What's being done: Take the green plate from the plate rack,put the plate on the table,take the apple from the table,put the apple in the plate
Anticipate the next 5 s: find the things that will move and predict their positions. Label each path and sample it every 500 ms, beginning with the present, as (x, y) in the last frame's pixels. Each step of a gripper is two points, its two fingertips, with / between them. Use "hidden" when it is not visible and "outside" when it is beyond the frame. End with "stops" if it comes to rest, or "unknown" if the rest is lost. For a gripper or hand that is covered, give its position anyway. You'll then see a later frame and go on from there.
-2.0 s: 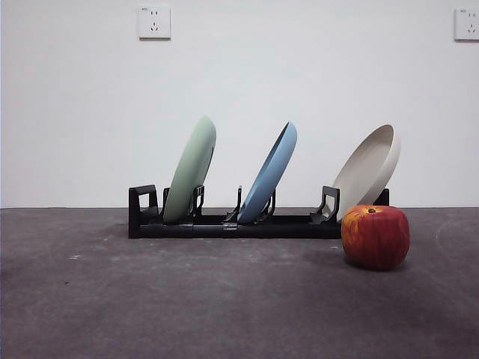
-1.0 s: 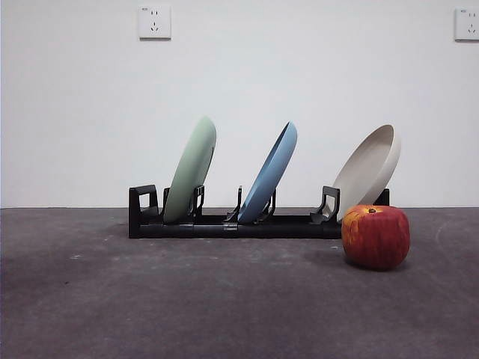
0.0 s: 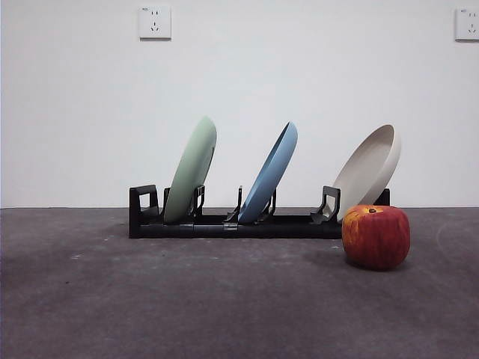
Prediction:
green plate: (190, 169) (190, 169) (190, 169) (190, 169) (192, 168) (190, 151) (173, 50) (170, 52) (206, 215) (221, 260) (225, 267)
left gripper: outside (146, 32)/(190, 0) (174, 114)/(217, 95) (184, 151)/(221, 139) (202, 144)/(207, 146) (199, 120)/(204, 122) (183, 16)/(189, 17) (188, 26)/(190, 30) (210, 223)/(213, 233) (226, 258)/(228, 278) (240, 175)/(258, 202)

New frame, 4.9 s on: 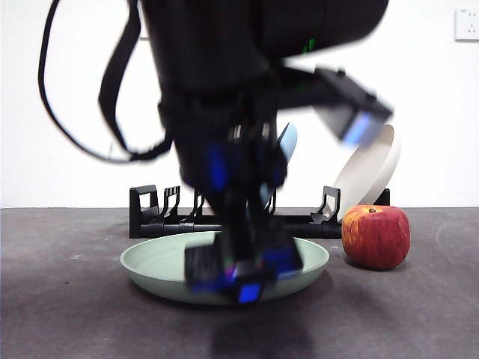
red apple: (376, 237) (376, 237) (376, 237) (376, 237) (376, 222) (282, 178) (247, 225) (245, 240) stops
left gripper: (239, 243)/(243, 284) (244, 8)/(294, 2) outside outside outside outside outside outside outside outside outside
right gripper: outside outside outside (336, 241)/(408, 239) (343, 227)/(406, 222) (249, 180)/(311, 182) (214, 233)/(278, 226) (212, 215)/(281, 216) (282, 103)/(348, 127) outside outside

